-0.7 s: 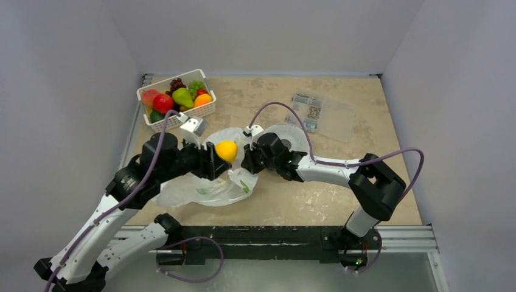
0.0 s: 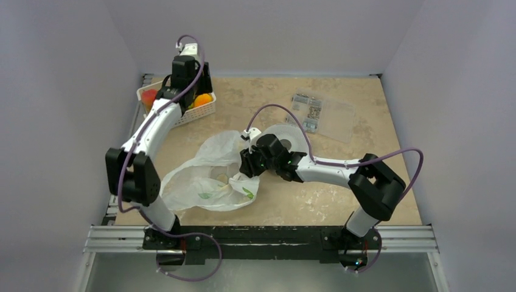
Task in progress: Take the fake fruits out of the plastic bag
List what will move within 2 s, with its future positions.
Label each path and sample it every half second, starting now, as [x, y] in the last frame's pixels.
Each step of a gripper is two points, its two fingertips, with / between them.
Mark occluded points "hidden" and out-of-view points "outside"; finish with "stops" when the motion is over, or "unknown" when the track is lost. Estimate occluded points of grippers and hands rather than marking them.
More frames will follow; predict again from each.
robot's left gripper: [194, 84]/[209, 83] [196, 88]/[210, 87] [189, 93]/[208, 91] [182, 75]/[207, 71] [164, 101]/[192, 103]
robot's right gripper: [240, 170]/[246, 166] [236, 170]/[247, 161] [236, 167]/[250, 155] [245, 158]/[265, 146] [294, 138]/[321, 135]

